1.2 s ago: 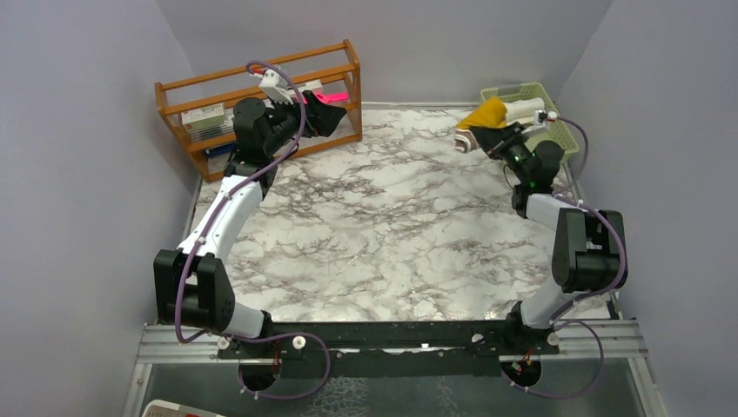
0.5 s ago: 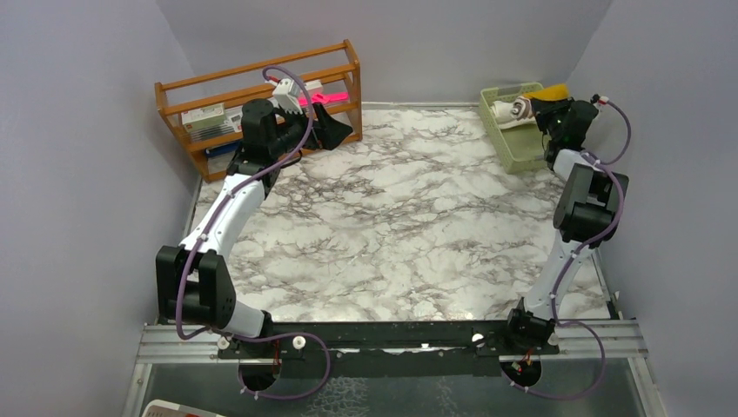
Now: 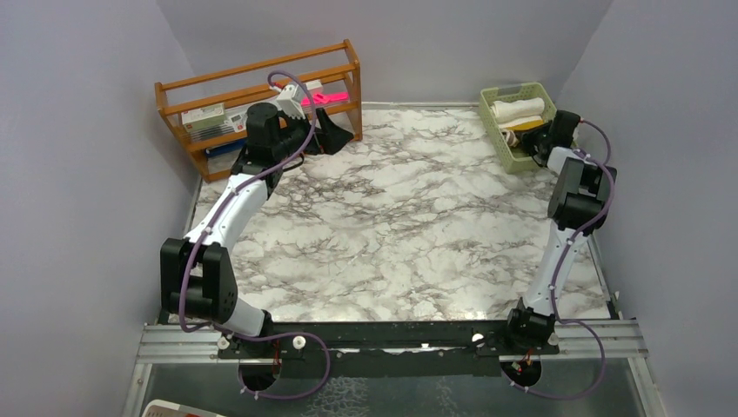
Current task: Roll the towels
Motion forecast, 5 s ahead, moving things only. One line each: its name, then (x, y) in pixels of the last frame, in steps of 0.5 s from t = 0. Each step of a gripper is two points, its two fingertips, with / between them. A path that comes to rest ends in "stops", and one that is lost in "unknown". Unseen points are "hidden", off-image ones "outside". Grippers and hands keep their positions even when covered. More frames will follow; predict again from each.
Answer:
robot's left gripper: (328, 132)/(352, 134) (329, 141)/(352, 143) (330, 148)/(353, 150) (332, 151)/(354, 153) (332, 153)/(354, 155) (331, 156)/(354, 158) (331, 162)/(353, 164) (331, 162)/(353, 165) (330, 164)/(353, 167) (324, 151)/(349, 156) (315, 132)/(342, 137)
robot's right gripper: (515, 135)/(516, 138) (510, 115)/(516, 139) (509, 123)/(516, 149) (525, 104)/(534, 133) (517, 125)/(518, 128) (516, 133)/(516, 134) (517, 145)/(518, 146) (517, 140)/(517, 141) (512, 139)/(514, 145) (527, 95)/(538, 118) (439, 130)/(453, 120)

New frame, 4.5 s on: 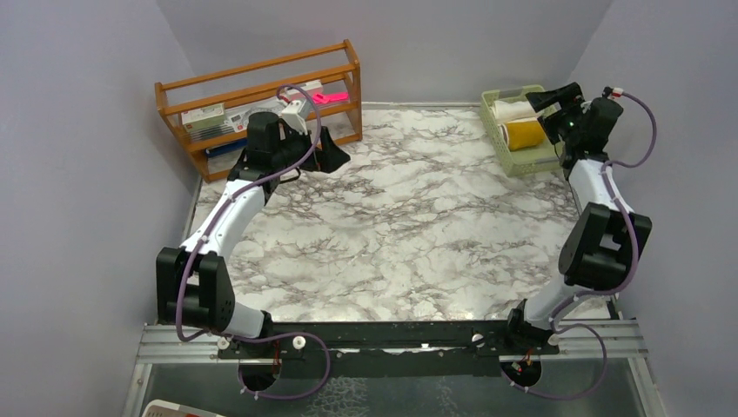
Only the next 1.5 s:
robot's left gripper: (324, 152)/(349, 156) (315, 133)/(342, 138) (304, 133)/(334, 139) (299, 140)/(329, 146)
robot's right gripper: (528, 95)/(538, 118) (440, 129)/(454, 120) (433, 154)/(452, 143) (436, 153)/(458, 146)

